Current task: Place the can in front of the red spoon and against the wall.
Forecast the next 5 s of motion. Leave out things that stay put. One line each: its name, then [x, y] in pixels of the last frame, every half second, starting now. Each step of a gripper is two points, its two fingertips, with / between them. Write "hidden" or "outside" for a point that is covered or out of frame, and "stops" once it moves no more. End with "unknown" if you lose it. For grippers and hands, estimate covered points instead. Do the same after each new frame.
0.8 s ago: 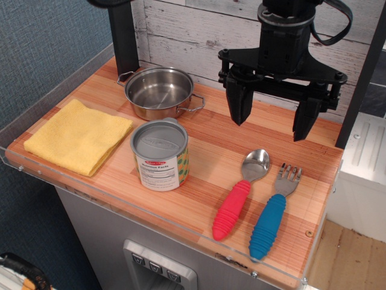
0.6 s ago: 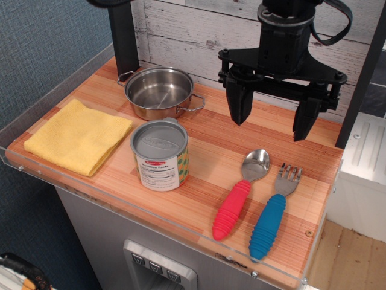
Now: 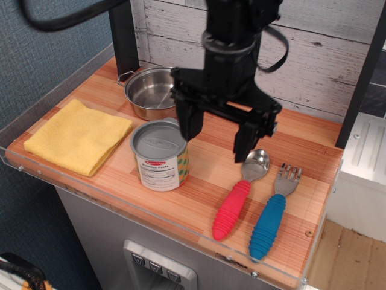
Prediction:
toy can with gray lid: [160, 155] [160, 155] [160, 155] [160, 155] [164, 152] [188, 140] [212, 127] [233, 118] [251, 112] [258, 109] [258, 109]
black robot gripper: [189, 140]/[240, 161] [126, 137]/[166, 168] [103, 140]/[128, 174] [101, 146]/[119, 179] [119, 143]/[139, 175] [146, 131]/[167, 161] [173, 119]/[196, 148] [196, 109]/[219, 137] [213, 101]/[237, 127] [211, 94]/[237, 120] [176, 79]/[205, 105]

